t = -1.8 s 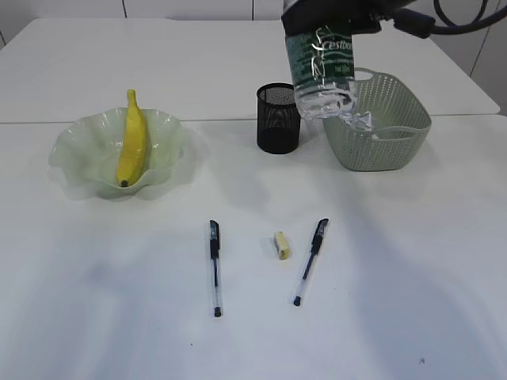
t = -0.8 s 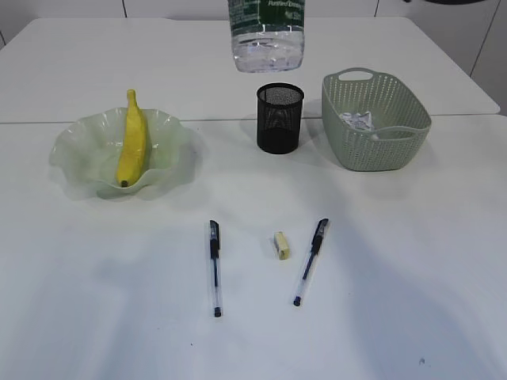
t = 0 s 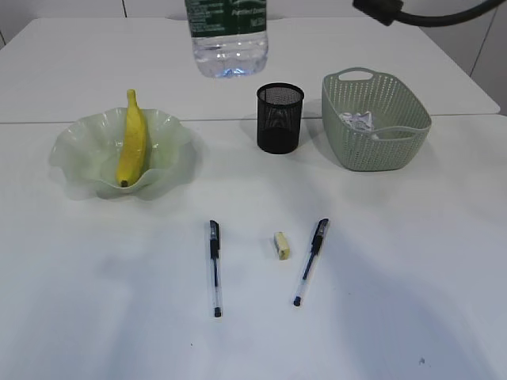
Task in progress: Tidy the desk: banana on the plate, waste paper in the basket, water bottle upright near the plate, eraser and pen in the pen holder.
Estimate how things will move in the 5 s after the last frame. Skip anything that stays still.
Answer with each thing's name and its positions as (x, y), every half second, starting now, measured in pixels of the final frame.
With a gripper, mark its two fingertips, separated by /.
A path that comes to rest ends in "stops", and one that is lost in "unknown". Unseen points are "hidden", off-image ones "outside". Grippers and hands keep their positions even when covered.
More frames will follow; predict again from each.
clear water bottle with green label: (227, 21) (201, 27) (191, 39) (191, 50) stops
robot's left gripper: outside outside (43, 125)/(64, 126) (60, 130)/(82, 130) (90, 140)/(117, 141) (91, 130)/(120, 130) (89, 118)/(116, 122) (87, 133)/(110, 140) (158, 179)/(173, 193) (143, 189)/(156, 199) (137, 181)/(149, 189)
robot's right gripper: outside outside outside (155, 32)/(167, 29) (155, 33)/(167, 29) (155, 33)/(167, 29) (155, 33)/(167, 29) stops

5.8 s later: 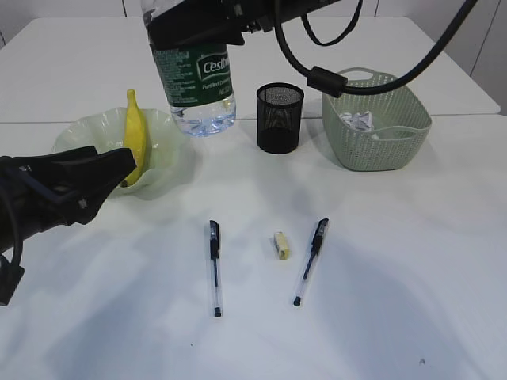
robot's left gripper: (105, 157)/(132, 161) (111, 117)/(142, 119) (132, 105)/(159, 106) (158, 84)/(183, 84) (174, 75)/(198, 75) (174, 81)/(199, 81) (172, 77)/(199, 75) (175, 69)/(202, 66) (176, 66)/(203, 63) (187, 62)/(215, 59) (189, 60)/(216, 57)
robot's right gripper: (155, 33)/(165, 25) (155, 33)/(165, 25) (155, 33)/(165, 25) (156, 34)/(165, 25) (156, 35)/(166, 26) (151, 25)/(161, 18) stops

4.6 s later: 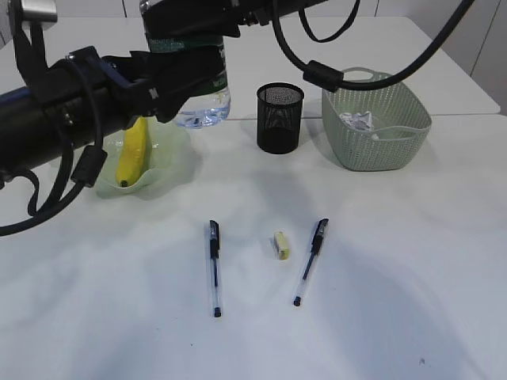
robot's left gripper: (188, 59)/(215, 56) (189, 59)/(217, 56) (190, 53)/(218, 50) (193, 58)/(220, 56) (196, 62)/(223, 60) (197, 57)/(221, 54) (198, 57)/(220, 55) stops

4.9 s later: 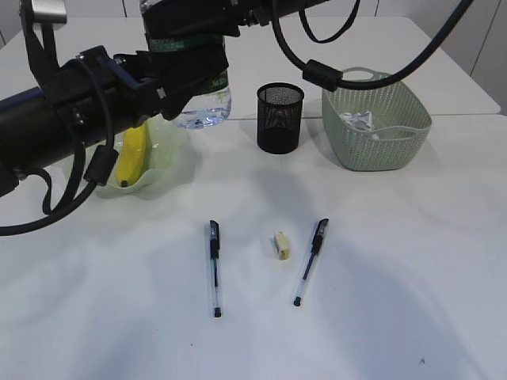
robot's left gripper: (201, 57)/(221, 56) (201, 57)/(221, 56) (201, 57)/(221, 56) (201, 57)/(221, 56) (202, 57)/(221, 56) (202, 57)/(220, 55) (202, 57)/(220, 55) (201, 56)/(219, 54) (201, 60)/(220, 58) (201, 61)/(219, 59) (200, 67)/(220, 66)
robot's right gripper: (150, 20)/(162, 14) (150, 19)/(161, 13) (150, 19)/(161, 13) (149, 19)/(161, 13) (149, 20)/(162, 14) (148, 20)/(162, 14) (148, 19)/(162, 14) (145, 17)/(163, 13) (140, 4)/(160, 3) (139, 2)/(162, 6) (148, 20)/(170, 20)

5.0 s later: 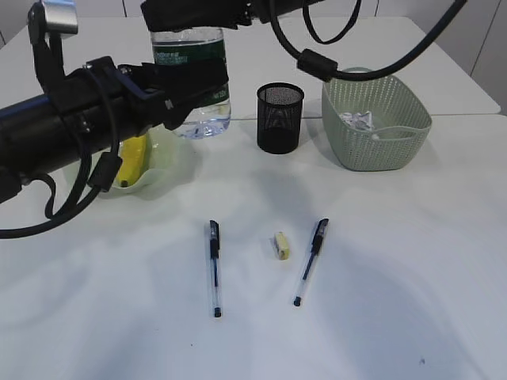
clear water bottle with green label: (189, 57) (187, 56) (179, 53) (172, 53) (149, 55) (158, 64) (159, 68) (151, 67) (150, 66) (150, 66) (148, 72)
robot's left gripper: (201, 67)/(220, 66) (198, 65)/(217, 64) (192, 63)/(211, 60) (186, 67)/(205, 63) (163, 72)/(184, 68) (170, 82)/(191, 83) (171, 89)/(193, 97) (159, 84)/(181, 89) stops
robot's right gripper: (147, 18)/(169, 18) (153, 29)/(174, 25) (157, 33)/(179, 29) (159, 32)/(183, 28) (179, 27)/(201, 25) (205, 46)/(227, 37) (219, 66)/(242, 52) (263, 15)/(293, 2) (350, 13)/(392, 1) (405, 58)/(453, 54) (425, 79)/(475, 80)

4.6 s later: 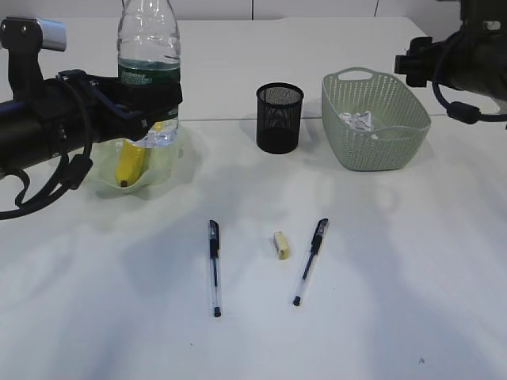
clear water bottle with green label: (150, 66) (148, 72) (146, 78) (144, 84) (95, 69) (44, 98) (5, 122) (29, 134) (53, 145) (76, 168) (104, 185)
robot's left gripper: (158, 83)/(181, 89) (157, 85)/(180, 91) (154, 95)/(178, 101) (149, 105)/(173, 110) (106, 82)/(129, 87) (46, 122)/(72, 130) outside/(11, 148) outside/(18, 162) (62, 169)/(86, 183) (76, 187)/(98, 201) (108, 200)/(127, 217)
robot's right gripper: (408, 63)/(457, 60) (428, 85)/(478, 86) (444, 109)/(497, 107) (455, 118)/outside (461, 111)/outside (466, 107)/outside (468, 104)/outside (468, 104)/outside (469, 104)/outside (465, 114)/outside (474, 106)/outside

